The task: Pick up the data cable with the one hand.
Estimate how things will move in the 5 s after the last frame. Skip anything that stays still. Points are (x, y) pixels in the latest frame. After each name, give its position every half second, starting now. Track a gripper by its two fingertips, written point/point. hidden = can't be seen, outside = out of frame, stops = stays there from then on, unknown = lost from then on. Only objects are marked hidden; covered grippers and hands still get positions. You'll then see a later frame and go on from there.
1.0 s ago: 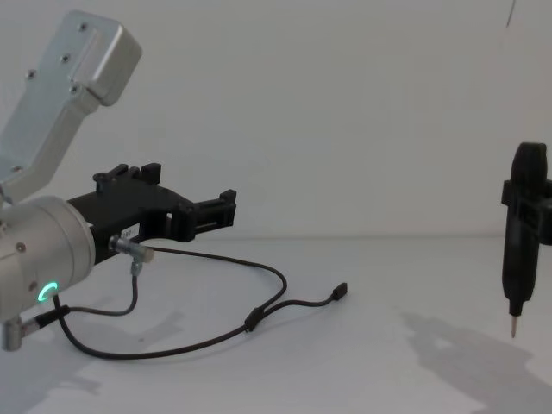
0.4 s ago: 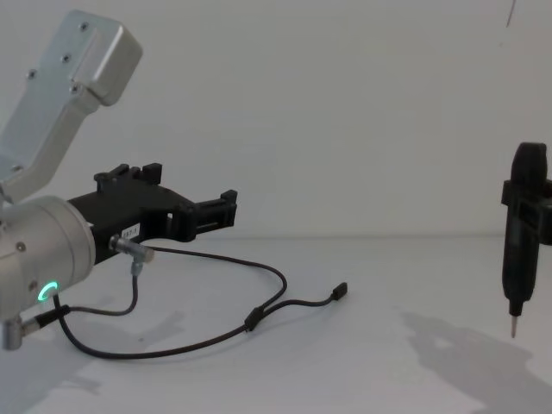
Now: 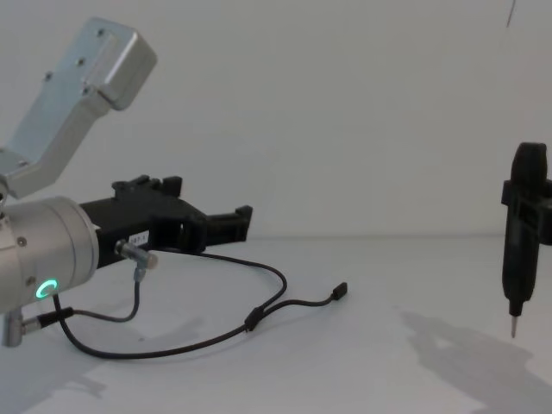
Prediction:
black data cable: (193, 298) (193, 298) (193, 298) (193, 298) (194, 298) (195, 297) (201, 299) (207, 301) (213, 303) (214, 306) (213, 308)
black voltage tester pen: (523, 232) (523, 232) (523, 232) (523, 232) (523, 232) (523, 232) (523, 232) (523, 232) (522, 232) (521, 230) (498, 211)
robot's left gripper: (185, 180)/(252, 212) (225, 234)/(283, 269) (266, 306)/(316, 343) (278, 322)/(327, 357) (281, 308)/(330, 342) (296, 298)/(336, 322) (314, 306)/(330, 315) (322, 316)/(326, 319) (332, 307)/(336, 310) (327, 301)/(330, 304) (318, 297)/(322, 300)
robot's right gripper: (510, 194)/(533, 191) (510, 194)/(533, 191) (510, 194)/(533, 191) (510, 194)/(533, 191) (510, 194)/(533, 191) (510, 194)/(533, 191) (510, 194)/(533, 191) (510, 194)/(533, 191) (510, 194)/(533, 191) (510, 194)/(533, 191) (490, 171)/(512, 169)

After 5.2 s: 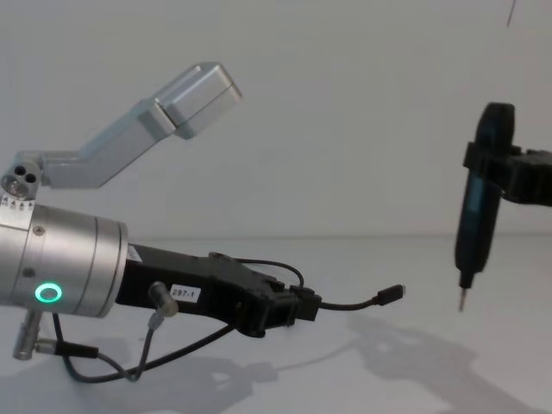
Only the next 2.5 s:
black voltage tester pen: (482, 198) (448, 186) (435, 183) (436, 181) (433, 189) (426, 192)
robot's right gripper: (470, 155)/(492, 154) (438, 142)/(459, 143) (426, 141)/(447, 143) (432, 142)/(452, 144) (429, 151)/(449, 153) (420, 154)/(440, 156)

